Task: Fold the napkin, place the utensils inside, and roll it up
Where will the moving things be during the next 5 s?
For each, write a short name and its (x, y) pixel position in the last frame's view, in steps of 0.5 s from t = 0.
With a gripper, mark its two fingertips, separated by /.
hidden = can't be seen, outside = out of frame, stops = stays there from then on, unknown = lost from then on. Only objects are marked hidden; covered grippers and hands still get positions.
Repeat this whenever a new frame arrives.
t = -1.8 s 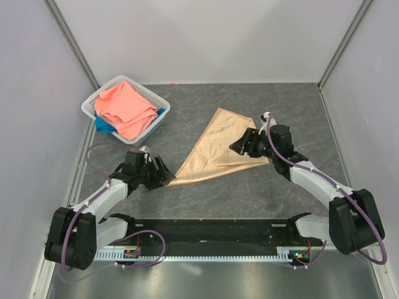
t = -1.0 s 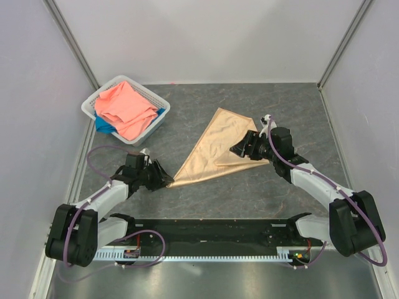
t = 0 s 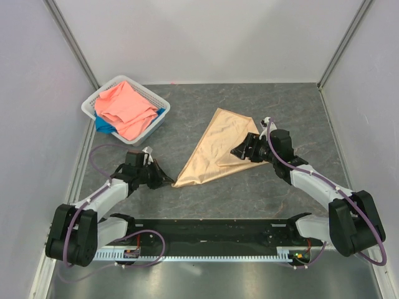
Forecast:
robot's left gripper: (173, 181)/(173, 181) (178, 167)/(178, 167) (179, 168)/(179, 168) (179, 166)/(179, 166) (193, 157)/(193, 157) (227, 148)/(227, 148) (246, 147)/(246, 147) (254, 153)/(254, 153) (256, 154)/(256, 154) (259, 158)/(259, 158) (260, 158)/(260, 158)
robot's right gripper: (232, 151)/(242, 153) (222, 162)/(230, 161) (193, 169)/(198, 168) (180, 174)/(186, 173) (207, 140)/(218, 139) (237, 146)/(250, 148) (249, 147)/(262, 151) (253, 149)/(266, 153) (255, 151)/(269, 155) stops

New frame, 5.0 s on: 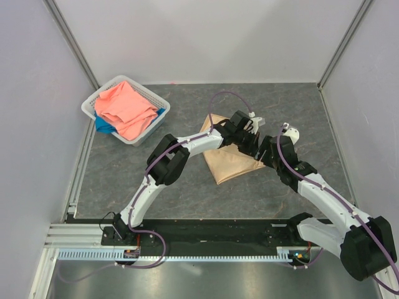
robot's left gripper: (260, 158)/(260, 158) (254, 153)/(266, 157) (219, 127)/(232, 127) (197, 144)/(210, 141) (195, 144)/(208, 141) (191, 150)/(205, 146) (190, 169)/(199, 166) (197, 176)/(202, 173) (202, 180)/(206, 178) (204, 179)/(205, 179) (206, 178)/(206, 178)
robot's right gripper: (257, 152)/(270, 157) (265, 150)/(280, 156) (265, 155)/(279, 160) (257, 160)/(270, 164) (258, 161)/(265, 163) (260, 164)/(260, 164) (253, 176)/(253, 176) (253, 176)/(253, 176) (253, 176)/(253, 176) (253, 176)/(253, 176) (246, 167)/(260, 171)

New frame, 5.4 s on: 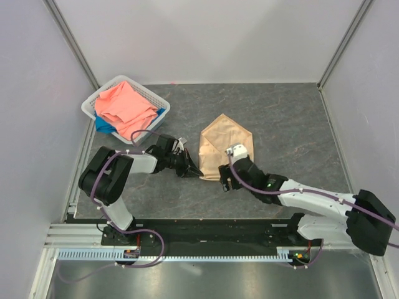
peach satin napkin: (226, 152) (224, 153) (223, 154) (221, 155) (220, 156) (218, 159) stops
robot's left gripper: (203, 175)/(203, 175) (200, 175)/(200, 175) (199, 175)/(199, 175) (195, 176)/(201, 171) (182, 170)/(192, 164) (177, 166)/(188, 165) (188, 167)/(200, 174) (193, 168)/(204, 177) (197, 172)/(204, 178) (199, 174)/(199, 174) (197, 174)/(197, 174)
robot's right gripper: (221, 180)/(236, 173) (205, 187)/(218, 174) (207, 183)/(215, 174) (209, 179)/(211, 176) (205, 180)/(205, 180) (204, 182)/(204, 182) (205, 183)/(205, 183) (205, 183)/(205, 183) (205, 183)/(205, 183) (205, 181)/(206, 181) (216, 175)/(224, 169)

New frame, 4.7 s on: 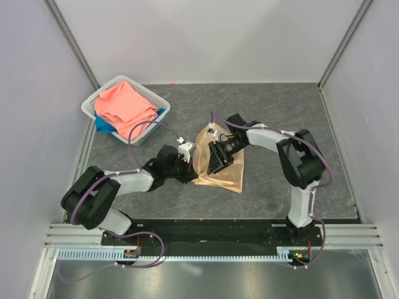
peach satin napkin: (218, 159) (216, 158) (216, 159) (215, 159) (212, 161) (212, 166) stops
robot's left gripper: (198, 176)/(198, 176) (197, 173)/(197, 173) (195, 173)/(195, 173) (196, 173)/(196, 173) (186, 164)/(195, 165) (174, 170)/(187, 171) (175, 174)/(188, 176) (178, 176)/(189, 177) (180, 176)/(190, 177) (185, 176)/(188, 176) (187, 176)/(187, 176)
robot's right gripper: (208, 173)/(213, 172) (216, 180)/(225, 168) (214, 189)/(222, 175) (221, 188)/(223, 184) (216, 190)/(216, 190) (214, 194)/(214, 194) (214, 194)/(214, 194) (214, 194)/(214, 194) (214, 194)/(214, 194) (214, 194)/(214, 194) (213, 187)/(216, 185)

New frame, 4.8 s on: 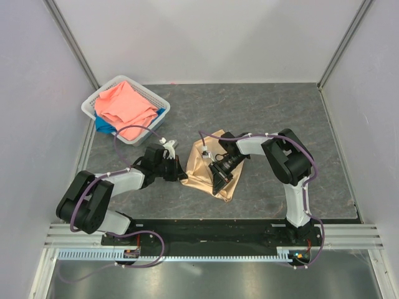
robot's left gripper: (187, 176)/(187, 176) (187, 175)/(187, 175) (187, 176)/(187, 176) (187, 176)/(187, 176) (187, 176)/(187, 176) (188, 177)/(188, 177) (189, 178)/(189, 178) (189, 179)/(189, 179) (189, 180)/(189, 180) (185, 178)/(192, 177) (172, 178)/(186, 176)
robot's right gripper: (214, 193)/(214, 193) (211, 180)/(216, 175) (212, 201)/(217, 196) (216, 196)/(221, 191) (220, 192)/(225, 188) (218, 190)/(223, 185) (201, 188)/(206, 179) (197, 190)/(201, 181) (198, 189)/(201, 181) (196, 187)/(197, 184) (191, 193)/(192, 191)

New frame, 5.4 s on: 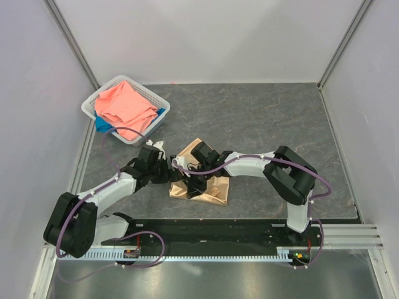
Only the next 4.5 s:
robot's left gripper: (167, 178)/(183, 177) (165, 174)/(181, 172) (169, 177)/(182, 175) (173, 189)/(181, 186) (178, 190)/(178, 190) (180, 190)/(180, 190) (180, 189)/(180, 189) (180, 189)/(180, 189) (181, 190)/(181, 190) (173, 181)/(183, 178)
robot's right gripper: (189, 197)/(189, 195) (193, 198)/(193, 196) (195, 196)/(195, 195) (195, 196)/(195, 195) (194, 195)/(195, 194) (199, 188)/(204, 179) (202, 196)/(206, 184) (201, 197)/(203, 185) (200, 196)/(201, 191) (202, 196)/(203, 194)

